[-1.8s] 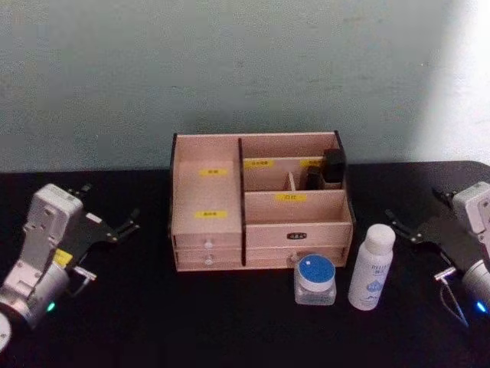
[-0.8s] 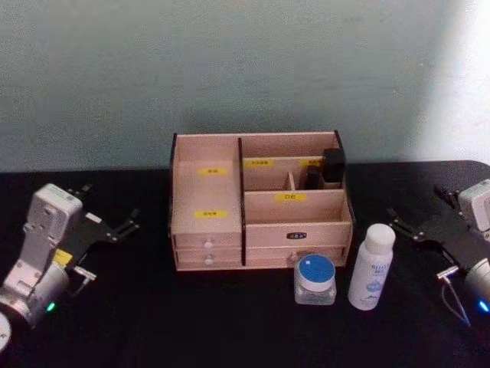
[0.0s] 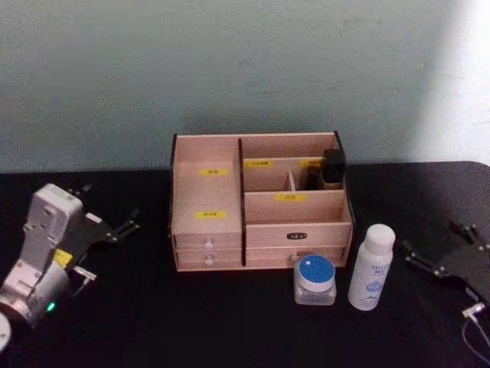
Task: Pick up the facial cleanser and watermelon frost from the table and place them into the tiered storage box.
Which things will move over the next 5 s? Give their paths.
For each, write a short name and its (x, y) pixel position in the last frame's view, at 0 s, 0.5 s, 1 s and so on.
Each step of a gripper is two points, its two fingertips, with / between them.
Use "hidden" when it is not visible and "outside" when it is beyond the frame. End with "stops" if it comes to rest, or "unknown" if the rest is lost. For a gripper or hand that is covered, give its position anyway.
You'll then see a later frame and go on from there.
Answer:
white facial cleanser bottle: (371, 268) (371, 268) (371, 268) (371, 268) (371, 268) (371, 268) (371, 268) (371, 268) (375, 262) (369, 235) (360, 202)
robot's right gripper: (407, 243)/(452, 221) (399, 277)/(441, 251) (374, 282)/(412, 253) (360, 268)/(398, 241) (352, 261)/(390, 237) (348, 263)/(386, 239) (349, 262)/(385, 240) (355, 257)/(378, 243) (357, 254)/(380, 239) (364, 231)/(387, 214) (343, 194)/(366, 177)

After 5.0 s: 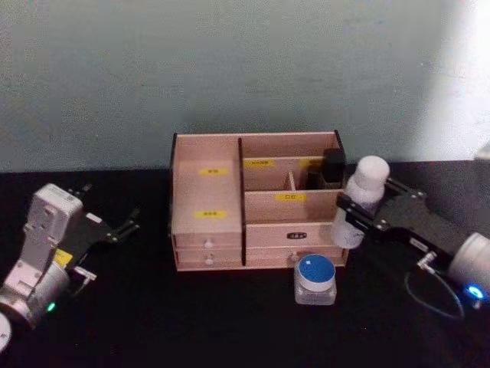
white facial cleanser bottle: (360, 202) (326, 168) (302, 146) (287, 141) (282, 144) (279, 151) (278, 161) (277, 166) (275, 168) stops
robot's right gripper: (343, 194)/(366, 177) (310, 159)/(332, 143) (287, 136)/(309, 122) (273, 131)/(294, 118) (266, 131)/(288, 119) (265, 140)/(286, 128) (264, 151)/(285, 140) (263, 156)/(284, 144) (259, 158)/(289, 142) (257, 160)/(291, 141) (268, 148)/(304, 127)

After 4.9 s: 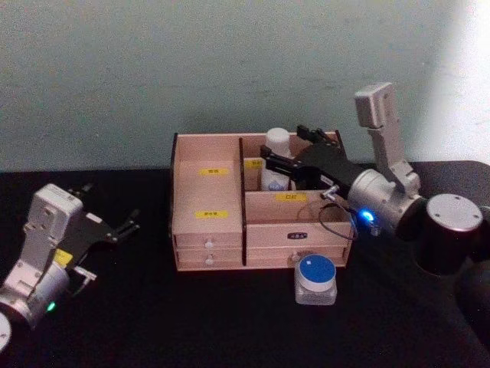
robot's right gripper: (265, 147)/(301, 127) (290, 188)/(324, 162) (308, 254)/(338, 220) (315, 288)/(343, 256) (315, 291)/(345, 259) (310, 287)/(340, 256) (304, 288)/(333, 257) stops

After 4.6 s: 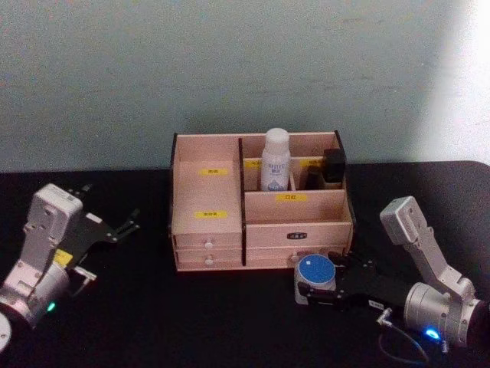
clear jar with blue lid: (315, 281) (315, 281) (314, 281) (313, 280) (307, 273) (283, 242) (255, 203) (233, 189) (215, 178) stops
robot's right gripper: (301, 284)/(331, 254) (302, 285)/(331, 255) (305, 280)/(326, 259) (305, 281)/(326, 259) (302, 276)/(322, 252) (277, 241)/(296, 215) (245, 198)/(265, 174) (218, 182)/(238, 159) (205, 176)/(225, 155) (207, 175)/(228, 156) (206, 179)/(227, 160)

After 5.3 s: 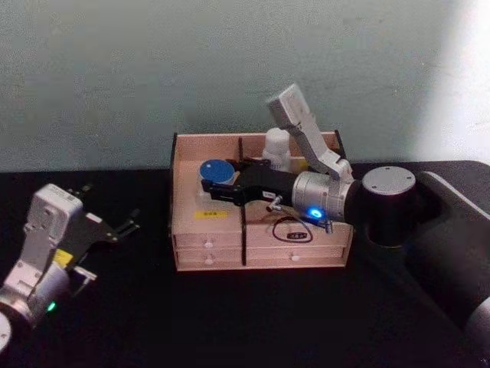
robot's right gripper: (206, 180)/(226, 162) (205, 181)/(227, 161) (202, 184)/(231, 159) (202, 171)/(232, 145) (246, 128)/(282, 104) (339, 108)/(383, 93) (375, 133)/(423, 122) (372, 160)/(418, 150) (367, 167)/(412, 157) stops

